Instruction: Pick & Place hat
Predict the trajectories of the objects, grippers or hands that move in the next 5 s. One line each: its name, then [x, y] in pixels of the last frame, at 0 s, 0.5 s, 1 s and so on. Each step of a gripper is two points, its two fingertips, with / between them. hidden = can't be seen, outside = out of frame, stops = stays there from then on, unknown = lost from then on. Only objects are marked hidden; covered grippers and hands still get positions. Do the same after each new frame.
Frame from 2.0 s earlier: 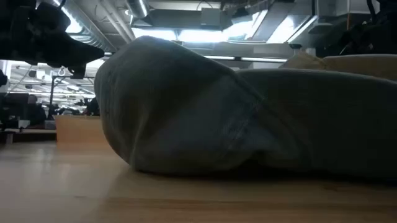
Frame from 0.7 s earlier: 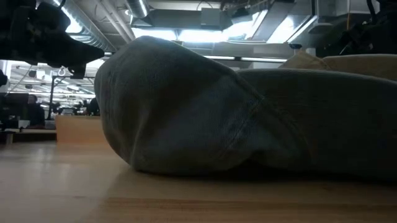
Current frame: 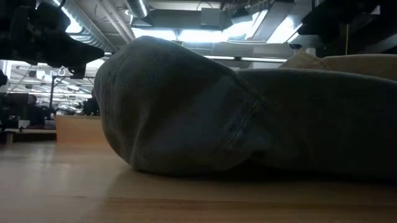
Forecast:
grey baseball cap: [242, 115] [242, 115] [242, 115] [242, 115] [242, 115] [242, 115] [242, 115] [241, 117] [236, 113] [229, 117] [227, 119]
tan baseball cap: [347, 81] [347, 81] [347, 81] [347, 81] [347, 81] [347, 81] [347, 81] [347, 83] hidden [323, 9] [269, 8]
robot's right gripper: [298, 21]/[295, 31] [296, 22]/[286, 32] [252, 2]/[244, 15] outside/[253, 12] [367, 11]/[358, 41] outside outside outside outside [360, 26]/[359, 28] outside

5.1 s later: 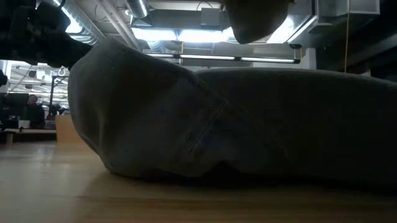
tan baseball cap: [256, 7] [239, 7] [211, 16] [199, 23] [199, 27] [200, 31] [202, 34] [203, 37] [201, 37] [199, 36] [198, 35]
robot's left gripper: [104, 55]/[104, 54] [106, 50]/[106, 48] [109, 36]/[109, 35] [115, 16]/[113, 10] [150, 10]/outside [166, 14]/[168, 3] [181, 14]/[185, 3] [181, 13]/[181, 12] [167, 18]/[169, 13] [160, 34]/[164, 28] [169, 39]/[171, 30]
robot's right gripper: outside outside [235, 7]/[235, 7] [229, 21]/[229, 21] [229, 28]/[230, 28] [229, 30]/[230, 29] [227, 28]/[228, 28] [228, 28]/[228, 28] [228, 29]/[228, 29] [226, 26]/[227, 26] [219, 15]/[220, 15]

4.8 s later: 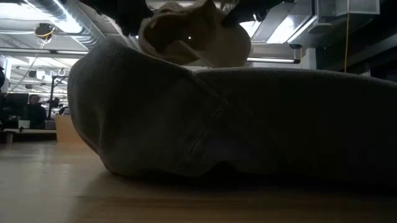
tan baseball cap: [197, 35] [200, 35] [202, 35] [194, 38] [186, 41] [185, 39] [171, 35] [168, 35] [173, 35] [186, 38] [193, 56]
robot's left gripper: [163, 36]/[166, 29] [176, 34]/[178, 25] [172, 39]/[172, 39] [156, 35]/[156, 35] [167, 6]/[167, 6] outside outside outside outside outside [161, 13]/[163, 3]
robot's right gripper: [222, 20]/[222, 20] [219, 14]/[220, 14] [219, 14]/[219, 14] [218, 12]/[219, 14] [213, 9]/[216, 16] outside/[193, 23] outside/[175, 25] [173, 4]/[173, 9] [178, 13]/[178, 14] [193, 25]/[193, 25] [201, 48]/[202, 48]

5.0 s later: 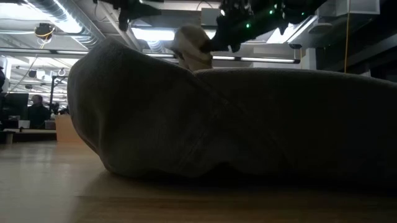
tan baseball cap: [193, 56] [203, 79] hidden hidden hidden hidden hidden hidden hidden hidden hidden
robot's left gripper: [161, 13]/[163, 3] [157, 30]/[160, 22] [156, 32]/[159, 24] [153, 37]/[156, 30] [151, 41]/[155, 33] stops
robot's right gripper: [201, 48]/[202, 48] [209, 74]/[209, 74] [212, 97]/[212, 97] [216, 105]/[216, 105] [218, 101]/[218, 101] [219, 103]/[219, 103] [219, 103]/[220, 103] [216, 81]/[219, 86] [246, 74]/[246, 79] [289, 88]/[296, 94] [316, 97]/[325, 98]

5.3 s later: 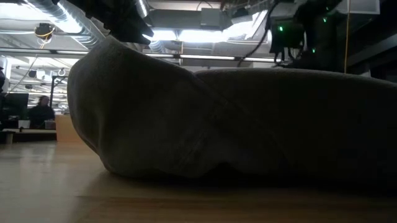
tan baseball cap: hidden hidden hidden [246, 37] [237, 12] [223, 10] [215, 18] [204, 20] [190, 20] [189, 18] [188, 14]
robot's left gripper: [150, 43]/[153, 36] [150, 43]/[153, 36] [150, 43]/[153, 37] [150, 43]/[154, 36] [164, 3]/outside outside outside outside [167, 12]/outside [169, 16]/[169, 6] [168, 12]/[168, 12]
robot's right gripper: [325, 115]/[334, 115] [303, 130]/[310, 132] [305, 119]/[305, 119] [277, 44]/[277, 43] [256, 2]/[256, 2] [254, 0]/outside [246, 14]/[246, 14] [238, 10]/[238, 10] [224, 15]/[224, 15] [221, 10]/[221, 10] [223, 14]/[223, 14]

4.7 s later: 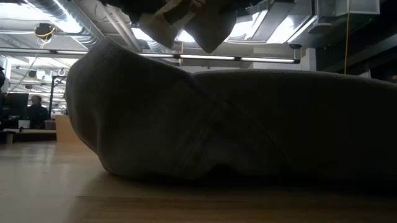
tan baseball cap: [189, 16] [188, 13] [165, 16] [166, 18] [177, 21] [177, 28] [172, 30] [169, 28] [171, 25] [184, 36] [192, 48]
robot's left gripper: [170, 17]/[171, 9] [165, 12]/[165, 11] outside outside outside outside outside outside outside outside [164, 5]/outside
robot's right gripper: [221, 11]/[221, 11] [222, 14]/[223, 15] [222, 9]/[224, 18] outside/[211, 7] outside/[178, 3] outside/[183, 2] outside/[179, 8] outside outside [183, 8]/[183, 9] [196, 32]/[196, 32]

